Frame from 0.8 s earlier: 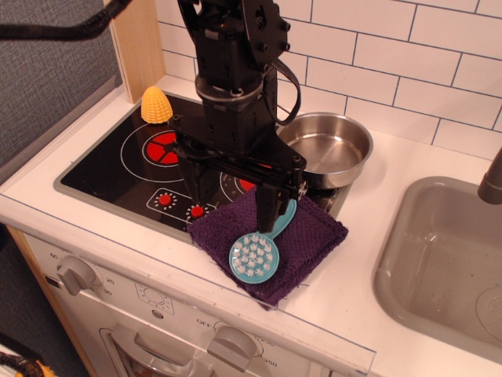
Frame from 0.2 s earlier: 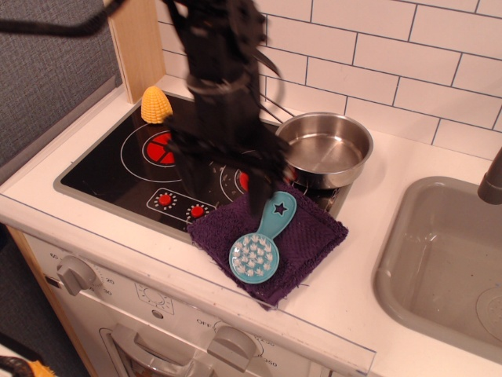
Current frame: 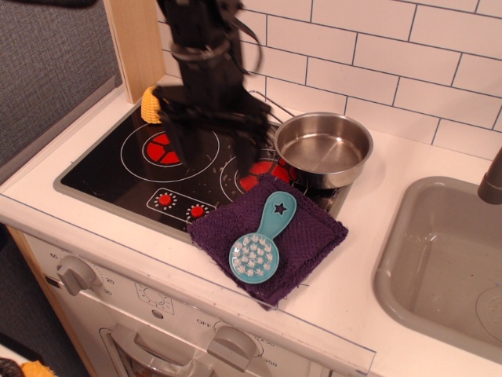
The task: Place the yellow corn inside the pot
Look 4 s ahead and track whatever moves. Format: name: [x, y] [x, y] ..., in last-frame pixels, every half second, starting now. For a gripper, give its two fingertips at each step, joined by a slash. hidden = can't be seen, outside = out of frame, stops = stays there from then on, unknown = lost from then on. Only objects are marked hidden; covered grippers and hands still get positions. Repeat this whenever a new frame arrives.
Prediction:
yellow toy corn: [156, 106] [156, 106] [156, 106] [157, 107] [161, 109] [218, 71] [274, 109] [329, 147] [332, 158]
black robot gripper: [184, 161]/[243, 177] [141, 111]/[194, 121] [117, 88]/[165, 94] [125, 106]/[169, 109] [144, 119]/[179, 122] [198, 80]/[238, 87] [249, 110]/[293, 123] [299, 139]/[348, 159] [298, 151]/[352, 172]

